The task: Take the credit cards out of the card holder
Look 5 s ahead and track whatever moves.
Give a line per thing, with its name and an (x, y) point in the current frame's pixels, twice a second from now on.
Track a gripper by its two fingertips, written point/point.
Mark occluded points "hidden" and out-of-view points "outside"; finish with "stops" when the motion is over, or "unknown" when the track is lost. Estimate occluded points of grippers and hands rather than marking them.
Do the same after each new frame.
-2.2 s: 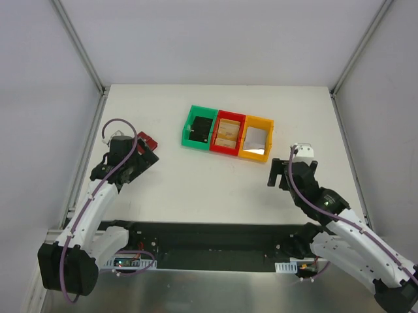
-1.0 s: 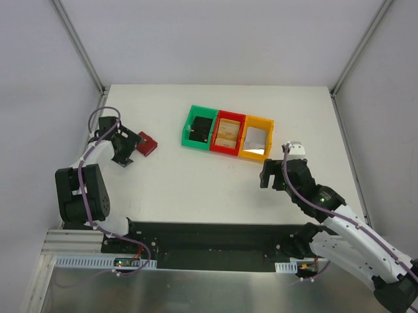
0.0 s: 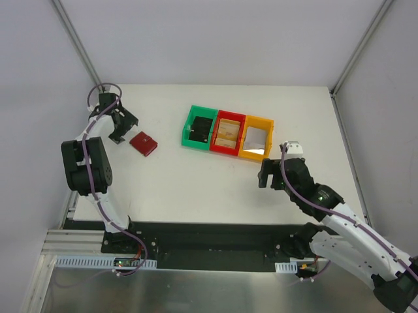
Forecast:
red card holder: (144, 143) (144, 143) (159, 155) (179, 173) (191, 185) (191, 185) (191, 185) (194, 186) (203, 190) (208, 193) (213, 196)
robot's left gripper: (125, 138)/(136, 125) (131, 144)/(141, 135) (146, 151)/(156, 144) (169, 171)/(181, 167) (176, 177)/(194, 172) (169, 186)/(181, 182) (175, 185)/(182, 182) (183, 184)/(186, 182) (199, 189)/(201, 189) (202, 191)/(214, 188) (206, 191)/(210, 190)
robot's right gripper: (260, 174)/(282, 173) (260, 174)/(283, 173) (261, 172)/(284, 171) (255, 178)/(277, 176) (247, 183)/(268, 181) (219, 183)/(235, 181) (200, 178)/(212, 178) (198, 180)/(205, 179) (212, 187)/(216, 187) (221, 192)/(226, 192) (221, 192)/(225, 192)

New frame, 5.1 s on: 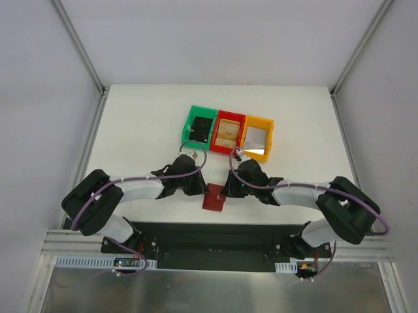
red card holder: (214, 197) (214, 197) (214, 199) (217, 199) (220, 195) (224, 192) (221, 192) (216, 188) (215, 187) (214, 187) (212, 178)
robot's left gripper: (207, 191)/(209, 191) (207, 191)/(209, 191) (199, 191)/(212, 189) (203, 192)/(213, 190) (209, 188)/(217, 186) (213, 188)/(218, 187) (215, 187)/(218, 187) (216, 176)/(215, 179) (215, 175)/(214, 178) (213, 175)/(212, 176) (210, 171)/(210, 172)
robot's right gripper: (221, 192)/(225, 192) (223, 191)/(223, 191) (222, 192)/(222, 192) (221, 192)/(221, 192) (223, 187)/(223, 187) (224, 185)/(224, 185) (222, 184)/(222, 184) (219, 179)/(219, 179) (220, 178)/(220, 178) (221, 177)/(221, 177) (227, 174)/(238, 169)

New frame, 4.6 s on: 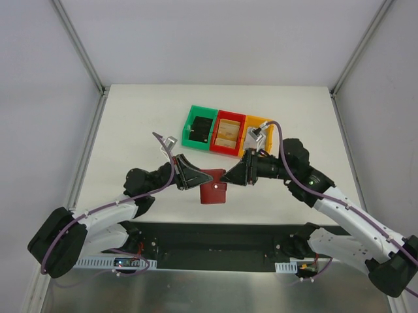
red card holder: (213, 186) (212, 175) (212, 173) (211, 171) stops
robot's left gripper: (213, 176)/(212, 176) (211, 163)/(212, 164) (212, 162)/(213, 162) (210, 161)/(212, 161) (209, 161)/(211, 161) (209, 161)/(211, 161) stops
robot's right gripper: (220, 178)/(223, 176) (229, 176)/(243, 168) (232, 167)/(247, 160) (216, 167)/(229, 160) (212, 169)/(222, 163) (211, 169)/(219, 165) (212, 168)/(217, 166) (214, 168)/(214, 168) (214, 167)/(214, 167) (217, 168)/(217, 168) (225, 170)/(225, 170)

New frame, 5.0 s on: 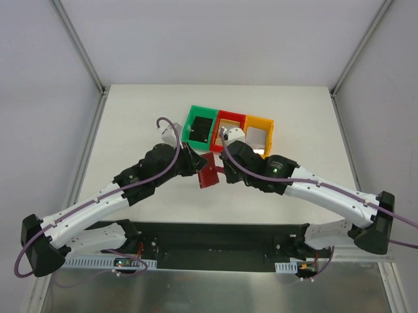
red card holder: (208, 170) (208, 177) (214, 176) (217, 178) (218, 179) (219, 179) (220, 179) (223, 180) (233, 178) (239, 177) (234, 179)
robot's left gripper: (206, 161)/(207, 160) (206, 167)/(207, 167) (214, 166)/(214, 166) (216, 167)/(216, 167) (218, 168)/(218, 168) (219, 169)/(219, 169) (220, 169)/(220, 169) (222, 168)/(218, 170) (225, 170)/(220, 174) (227, 172)/(225, 174) (229, 177)/(229, 177)
robot's right gripper: (226, 170)/(227, 169) (235, 169)/(251, 165) (225, 174)/(237, 167) (229, 177)/(239, 171) (232, 176)/(242, 170) (231, 178)/(238, 173) (226, 176)/(230, 174) (226, 178)/(226, 178) (238, 174)/(238, 174) (249, 171)/(249, 171) (242, 174)/(242, 174)

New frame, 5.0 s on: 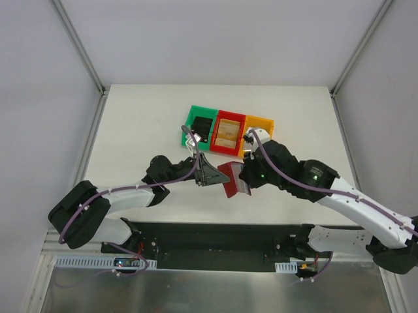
red card holder: (234, 179) (233, 181) (231, 183) (230, 184) (230, 185) (233, 187) (230, 188) (230, 191) (226, 199) (225, 198) (226, 196)
robot's left gripper: (229, 177)/(229, 177) (228, 179)/(228, 179) (227, 180)/(227, 180) (226, 181)/(226, 181) (226, 179)/(225, 183) (226, 180)/(225, 182) (225, 181)/(225, 184) (225, 185)/(225, 185) (219, 194)/(219, 194) (218, 195)/(218, 195) (218, 188)/(220, 188)
robot's right gripper: (242, 174)/(242, 174) (237, 179)/(243, 176) (236, 181)/(243, 178) (238, 180)/(241, 179) (242, 179)/(242, 179) (242, 181)/(242, 181) (242, 182)/(242, 182) (241, 185)/(242, 185) (246, 183)/(256, 179) (236, 195)/(244, 192) (230, 193)/(235, 191)

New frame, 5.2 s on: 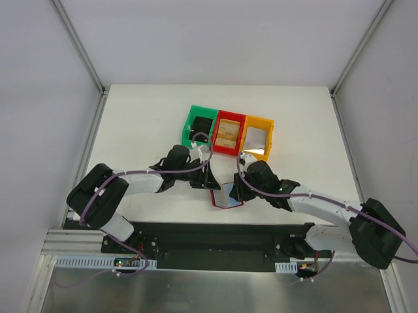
robot's left gripper: (216, 187)/(221, 187) (207, 186)/(214, 186) (206, 193)/(216, 196) (202, 196)/(212, 197) (204, 192)/(213, 193) (188, 179)/(207, 179) (201, 180)/(209, 180) (213, 190)/(213, 190) (211, 192)/(211, 192) stops
robot's right gripper: (230, 194)/(235, 193) (229, 192)/(233, 191) (231, 194)/(235, 192) (235, 200)/(242, 198) (237, 202)/(243, 201) (241, 185)/(254, 183) (232, 186)/(247, 183) (222, 186)/(229, 186) (221, 188)/(227, 187) stops

